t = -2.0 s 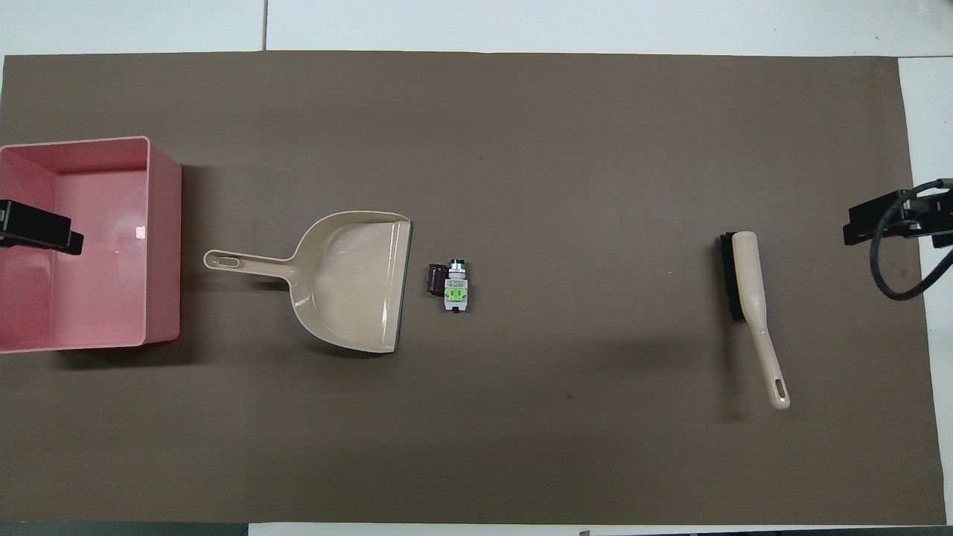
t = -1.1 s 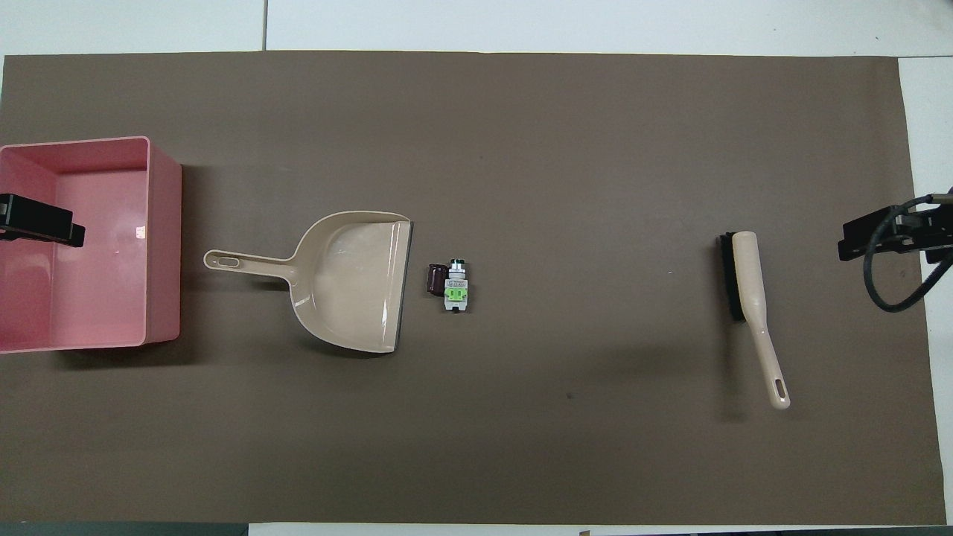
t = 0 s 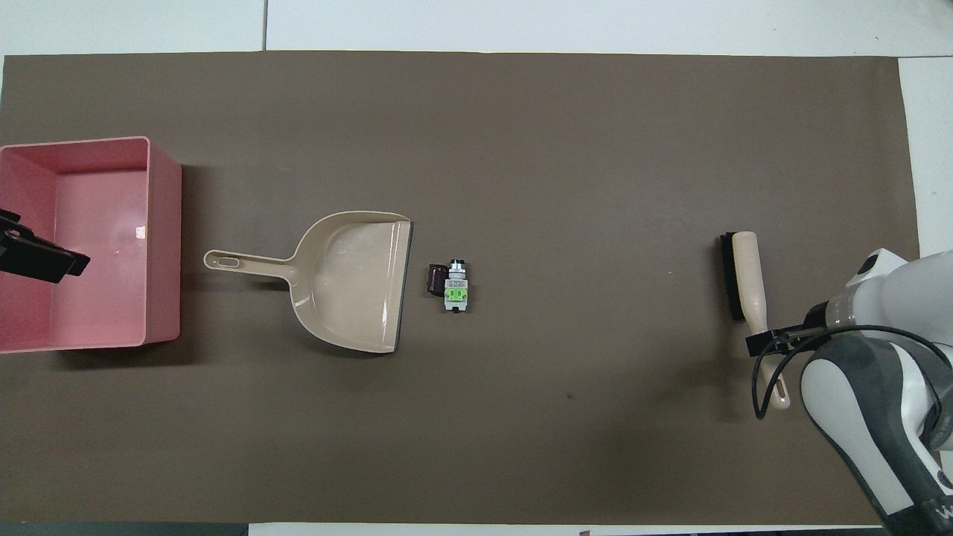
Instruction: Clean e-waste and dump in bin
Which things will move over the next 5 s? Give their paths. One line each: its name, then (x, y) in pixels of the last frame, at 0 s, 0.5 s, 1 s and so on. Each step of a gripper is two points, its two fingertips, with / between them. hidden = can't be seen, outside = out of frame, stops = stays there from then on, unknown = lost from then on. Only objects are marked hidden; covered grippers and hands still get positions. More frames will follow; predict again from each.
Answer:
beige dustpan: (334, 278) (334, 278) (334, 278) (334, 278) (334, 278) (334, 278) (334, 278) (330, 276) (314, 264) (318, 273) (330, 281)
beige hand brush: (752, 308) (752, 308) (752, 308) (752, 308) (755, 302) (708, 283) (602, 281) (542, 286) (508, 294) (501, 299) (495, 299)
robot's left gripper: (71, 262)/(5, 223) (96, 276)/(70, 209) (190, 285)/(183, 222) (224, 287)/(221, 231) (245, 285)/(243, 230) (260, 287)/(258, 234) (268, 293)/(267, 244) (270, 279)/(270, 260) (251, 272)/(251, 252) (245, 272)/(248, 252) (263, 285)/(264, 265)
robot's right gripper: (810, 341)/(754, 348) (793, 357)/(745, 363) (789, 358)/(751, 363) (785, 363)/(755, 367) (778, 360)/(763, 362) (742, 339)/(725, 343) (628, 342)/(611, 345) (545, 346)/(529, 347) (520, 351)/(504, 352) (518, 353)/(502, 354) (511, 356)/(495, 356)

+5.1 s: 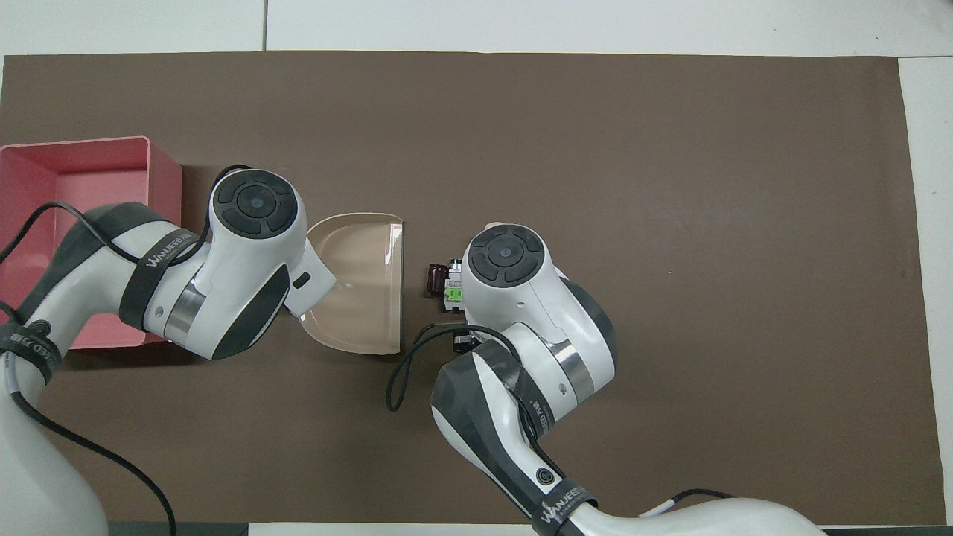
beige dustpan: (332, 281) (335, 283) (335, 283) (343, 286) (342, 287) (339, 285) (332, 278) (328, 274) (278, 254) (162, 236) (62, 232)
beige hand brush: (494, 299) (480, 303) (464, 307) (445, 307) (414, 304) (392, 302) (399, 306) (517, 269) (685, 258) (759, 266) (770, 278)
black cylindrical capacitor: (436, 278) (434, 278) (428, 278) (408, 276) (375, 265) (343, 256) (347, 253) (339, 246) (280, 222) (163, 201) (61, 200)
white and green switch: (456, 286) hidden hidden hidden hidden hidden hidden (362, 262) (313, 241) (199, 223) (95, 219)
robot's left gripper: (267, 286)/(267, 266) (268, 287)/(269, 267) (268, 289)/(269, 269) (276, 291)/(277, 272) (276, 291)/(277, 272) (271, 289)/(273, 269) (262, 279)/(265, 260) (260, 275)/(262, 256) (224, 263)/(226, 242) (82, 240)/(84, 217) outside
robot's right gripper: (509, 357)/(494, 357) (493, 361)/(478, 361) (473, 366)/(458, 366) (450, 366)/(435, 366) (412, 362)/(396, 361) (377, 362)/(362, 360) (398, 369)/(383, 368) (502, 329)/(486, 329) (691, 328)/(674, 328) (799, 323)/(783, 324) (795, 338)/(779, 340)

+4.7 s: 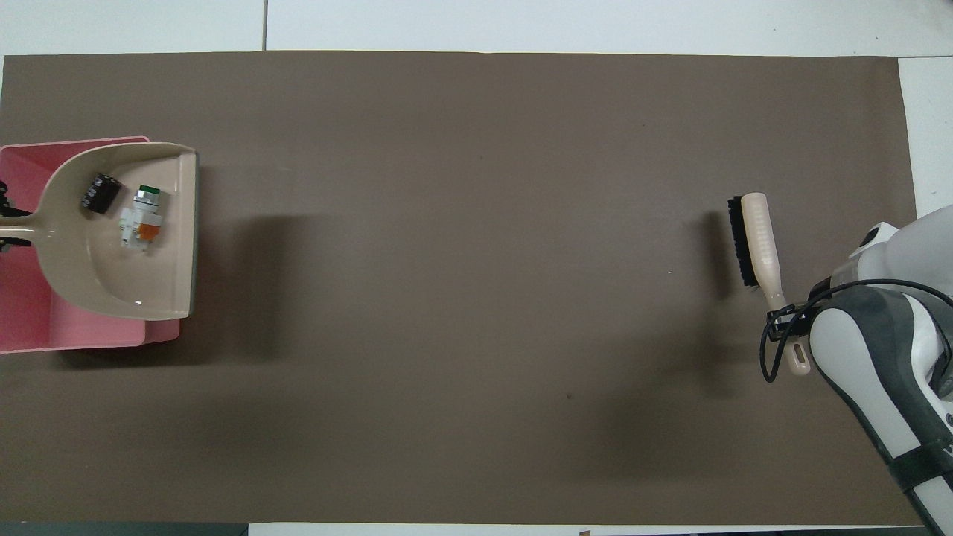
beige dustpan: (101, 231) (33, 233) (17, 235) (12, 242) (24, 245) (101, 253) (256, 267) (285, 261) (297, 259) stops
beige hand brush: (764, 272) (774, 282) (775, 287) stops
black cylindrical capacitor: (101, 194) (31, 204) (72, 232) (117, 273) (123, 275) (122, 268) hidden hidden hidden hidden hidden
white and green switch: (141, 217) (60, 221) (105, 245) (141, 251) (144, 250) (144, 250) hidden hidden hidden hidden hidden
robot's left gripper: (13, 239)/(15, 215) outside outside outside outside outside (179, 272)/(181, 250) (223, 263)/(224, 244) (229, 264)/(230, 244) (216, 284)/(204, 232) (178, 293)/(129, 254)
robot's right gripper: (789, 331)/(774, 332) (803, 340)/(787, 342) (793, 345)/(778, 345) (803, 345)/(772, 345) (838, 309)/(778, 311) (887, 271)/(816, 275) (950, 261)/(871, 262) outside/(875, 271) outside/(878, 267) outside/(885, 267) outside/(885, 267)

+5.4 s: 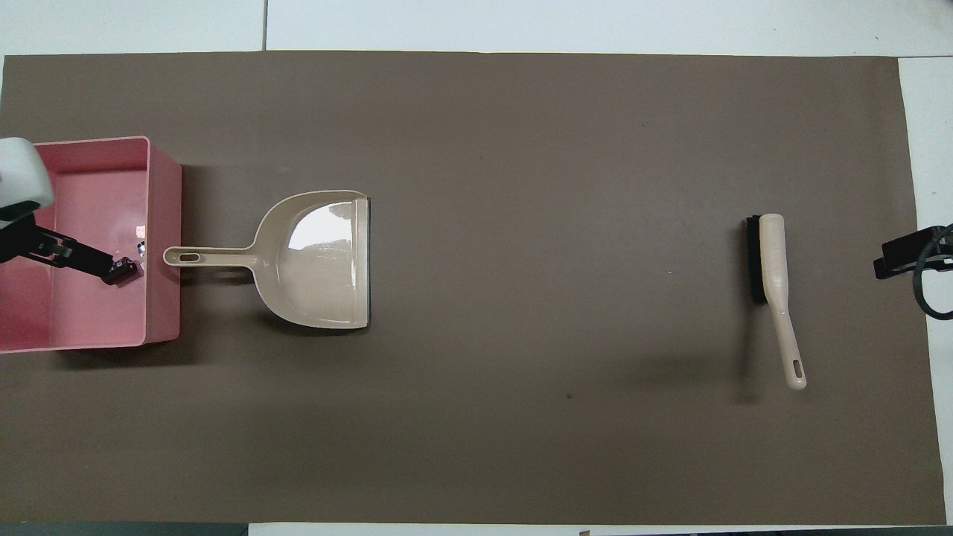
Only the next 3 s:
robot's left gripper: (100, 266)/(32, 244) (11, 239)/outside (15, 246)/outside stops

